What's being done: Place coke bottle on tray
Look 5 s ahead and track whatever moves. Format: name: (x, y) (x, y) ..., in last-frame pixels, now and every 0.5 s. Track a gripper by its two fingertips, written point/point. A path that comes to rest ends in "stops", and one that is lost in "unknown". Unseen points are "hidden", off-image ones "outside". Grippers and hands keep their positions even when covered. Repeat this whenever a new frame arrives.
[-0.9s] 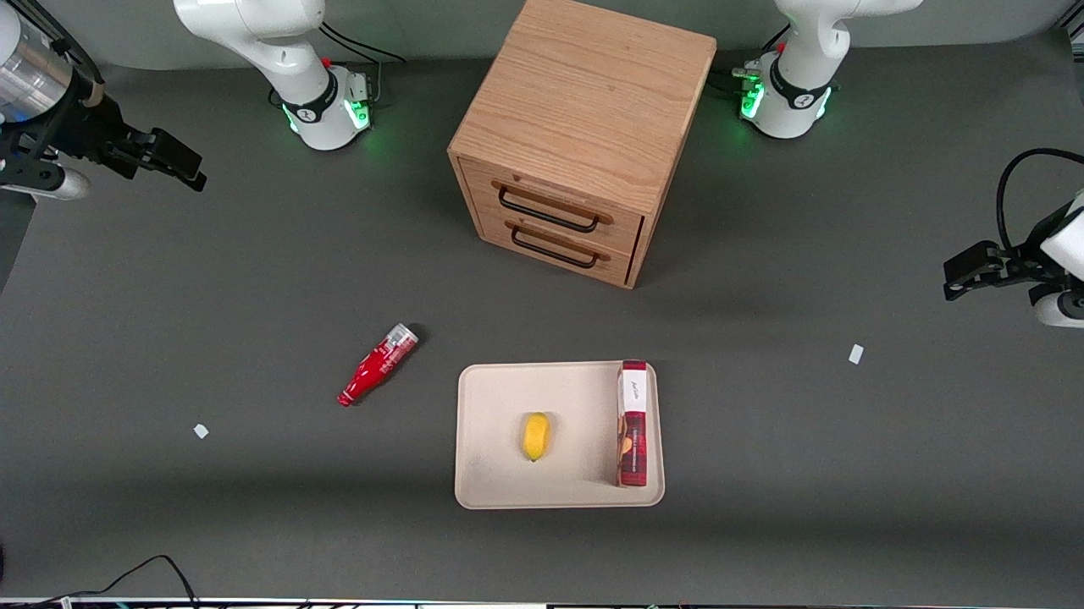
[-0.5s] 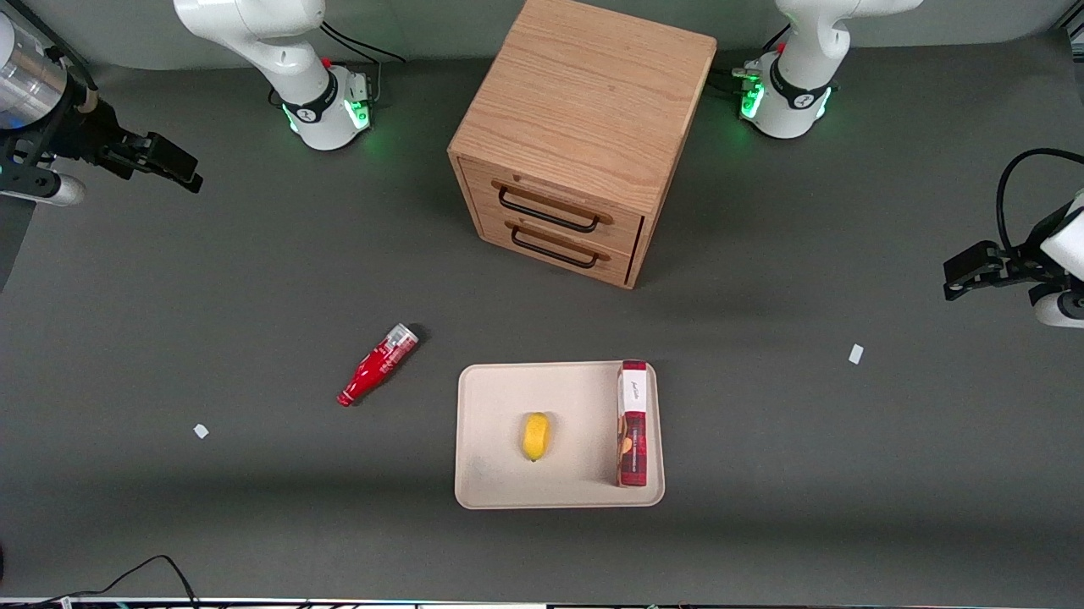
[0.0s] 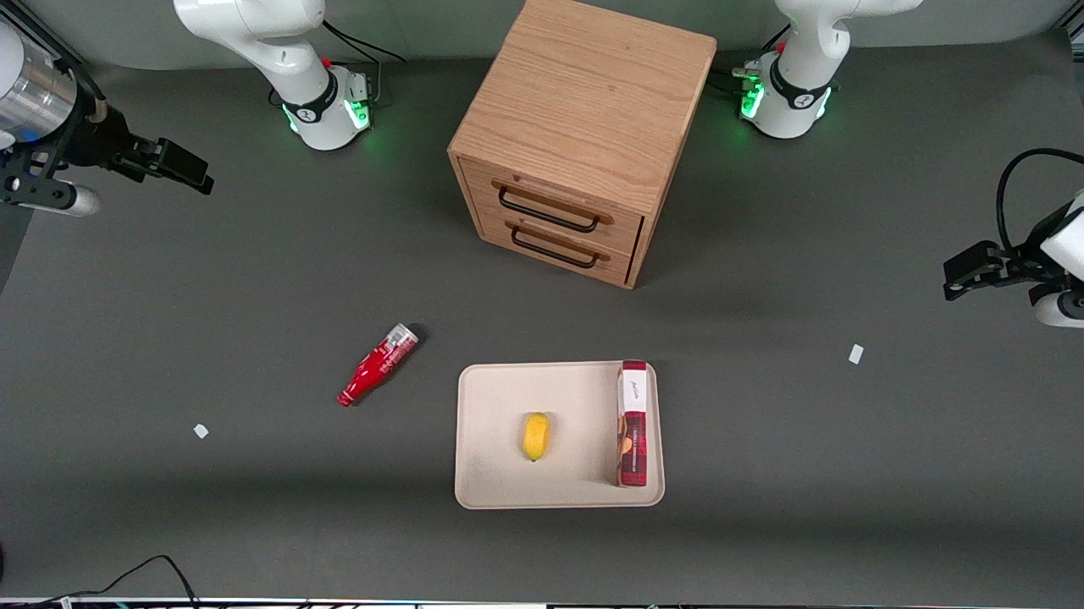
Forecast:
red coke bottle: (379, 364) (379, 364) (379, 364) (378, 362) (371, 363) (358, 370) (366, 382) (465, 414) (491, 423) stops
gripper: (146, 177)/(208, 188) (206, 225)/(260, 250) (327, 304)/(364, 337) (364, 335)/(393, 365) (376, 345)/(392, 361) (352, 347)/(372, 364) (354, 362)/(383, 371) (462, 400)/(489, 403) (488, 409)/(512, 411) (474, 414)/(509, 417) (448, 408)/(495, 411)

